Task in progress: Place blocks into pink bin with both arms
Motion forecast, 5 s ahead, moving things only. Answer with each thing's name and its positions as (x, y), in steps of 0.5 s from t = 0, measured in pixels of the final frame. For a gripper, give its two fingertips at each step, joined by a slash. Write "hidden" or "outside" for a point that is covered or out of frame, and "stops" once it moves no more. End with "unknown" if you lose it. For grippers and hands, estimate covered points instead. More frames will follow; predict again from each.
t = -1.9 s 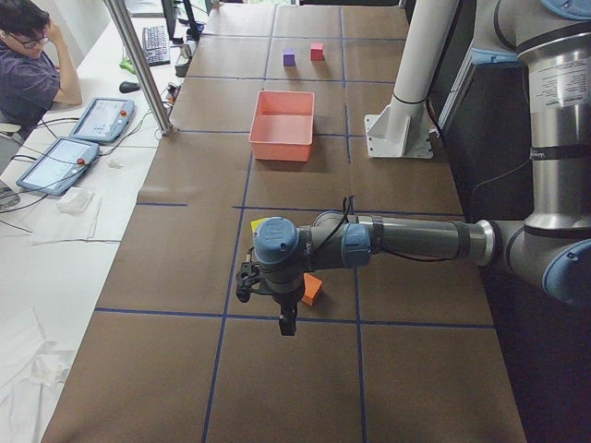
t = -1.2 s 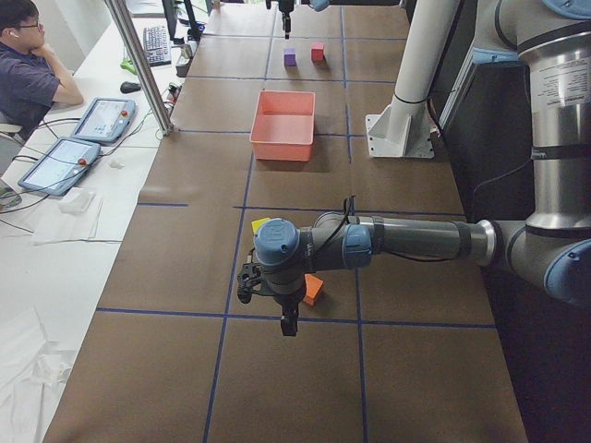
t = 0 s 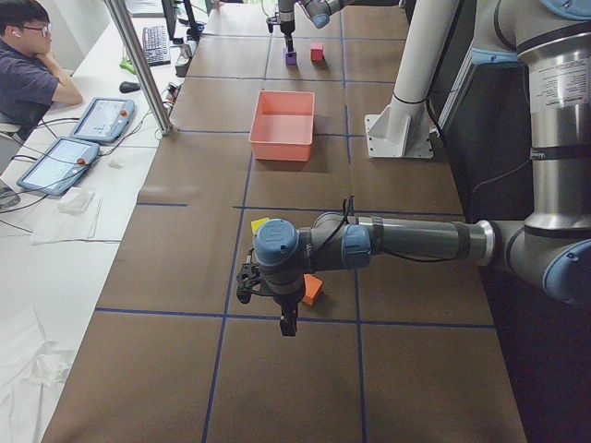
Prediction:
purple block: (291, 57) (286, 57) (281, 57) (282, 70) (288, 92) (294, 114) (289, 118) (284, 120) stops
robot's left gripper: (293, 329)/(296, 295) (292, 329)/(296, 295) (292, 328)/(296, 295) (292, 328)/(296, 294) (292, 328)/(296, 294) (292, 328)/(296, 294) (288, 323)/(292, 289) (251, 300)/(263, 269) (239, 270)/(250, 242) (258, 250)/(259, 224) (266, 237)/(262, 214)
robot's right gripper: (294, 59)/(292, 49) (295, 61)/(293, 53) (289, 60)/(287, 54) (277, 65)/(278, 60) (284, 83)/(286, 77) (294, 100)/(298, 91) (289, 94)/(293, 83) (275, 72)/(277, 60) (266, 46)/(265, 36) (269, 22)/(264, 12) (276, 10)/(270, 2)

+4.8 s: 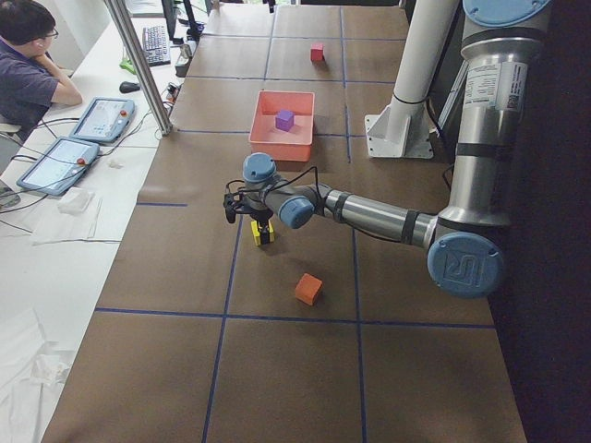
yellow block: (262, 231) (262, 231) (262, 228) (260, 217) (258, 206) (256, 185) (261, 141) (267, 133) (268, 142) stops
robot's left gripper: (264, 242)/(261, 219) (266, 235)/(262, 213) (268, 243)/(263, 222) (269, 246)/(265, 226) (267, 233)/(265, 221) (258, 186)/(259, 173) (267, 140)/(268, 129) (275, 129)/(277, 118) (280, 130)/(283, 115) stops
robot's right gripper: (274, 13)/(267, 4) (278, 9)/(271, 1) (279, 9)/(272, 1) (280, 10)/(273, 1) (280, 10)/(273, 1) (280, 10)/(273, 2) (280, 10)/(273, 2) (280, 10)/(274, 2) (290, 14)/(286, 6) (305, 28)/(304, 20) (317, 42)/(317, 33)

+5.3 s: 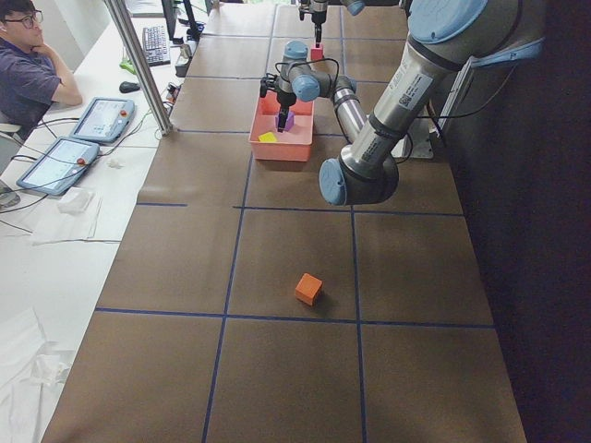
red block: (317, 52) (317, 52) (317, 52) (317, 52) (317, 52) (317, 52) (317, 52) (316, 51) (314, 51) (300, 54) (297, 68)
robot's left gripper: (280, 132)/(283, 117) (281, 134)/(283, 119) (281, 134)/(283, 119) (281, 134)/(283, 119) (281, 134)/(283, 119) (281, 134)/(284, 119) (282, 134)/(285, 120) (282, 134)/(285, 120) (282, 134)/(285, 119) (278, 136)/(283, 121) (264, 157)/(274, 140)
robot's right gripper: (320, 48)/(319, 38) (321, 52)/(320, 43) (321, 52)/(319, 44) (320, 52)/(319, 43) (320, 52)/(318, 43) (320, 52)/(319, 43) (321, 54)/(319, 45) (319, 57)/(317, 49) (317, 57)/(316, 51) (302, 60)/(302, 54) (289, 68)/(291, 62)

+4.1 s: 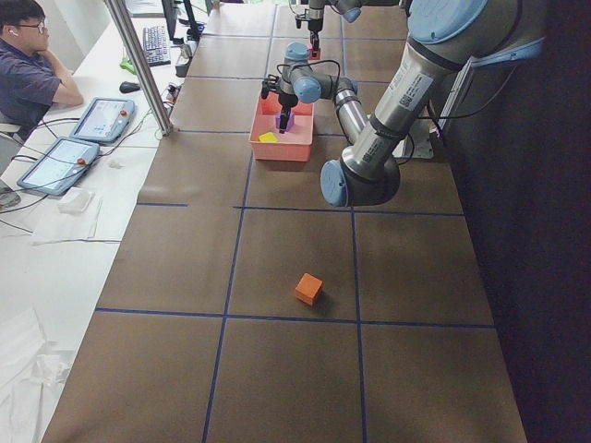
red block: (314, 51) (297, 55) (297, 71) (297, 87) (296, 111) (295, 129) stops
robot's left gripper: (282, 133)/(285, 119) (276, 139)/(282, 123) (260, 163)/(271, 147) (247, 202)/(264, 183) (253, 221)/(269, 201) (269, 249)/(283, 227) (285, 277)/(298, 252) (292, 296)/(304, 271) (298, 299)/(310, 274) (306, 300)/(319, 276) (310, 300)/(320, 280)
robot's right gripper: (316, 57)/(314, 51) (298, 62)/(298, 56) (290, 71)/(292, 64) (297, 94)/(300, 86) (300, 107)/(304, 96) (293, 102)/(297, 90) (289, 80)/(291, 70) (290, 73)/(292, 63) stops

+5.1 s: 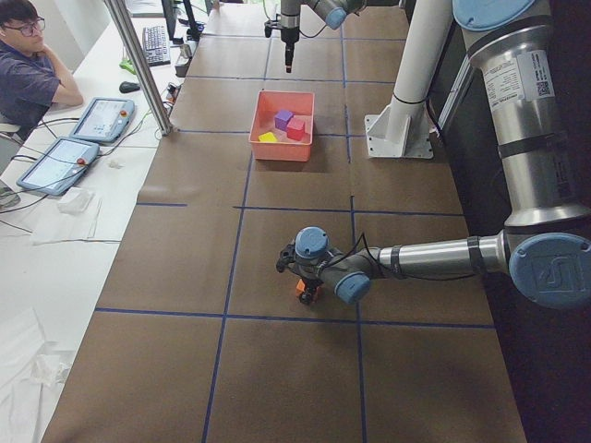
orange block: (308, 289) (296, 268) (289, 229) (284, 179) (281, 142) (288, 143) (294, 144) stops
robot's left gripper: (310, 298)/(319, 281) (300, 281)/(309, 267) (282, 245)/(289, 231) (271, 192)/(275, 178) (290, 144)/(291, 132) (300, 128)/(299, 113) (298, 135)/(298, 119) (280, 162)/(288, 146) (254, 215)/(268, 195) (269, 280)/(280, 252) (280, 313)/(286, 281)
robot's right gripper: (291, 72)/(292, 62) (290, 71)/(291, 61) (287, 65)/(287, 55) (284, 49)/(282, 39) (286, 30)/(282, 20) (288, 25)/(283, 16) (290, 24)/(285, 15) (294, 14)/(289, 5) (302, 3)/outside (306, 1)/outside (305, 1)/outside

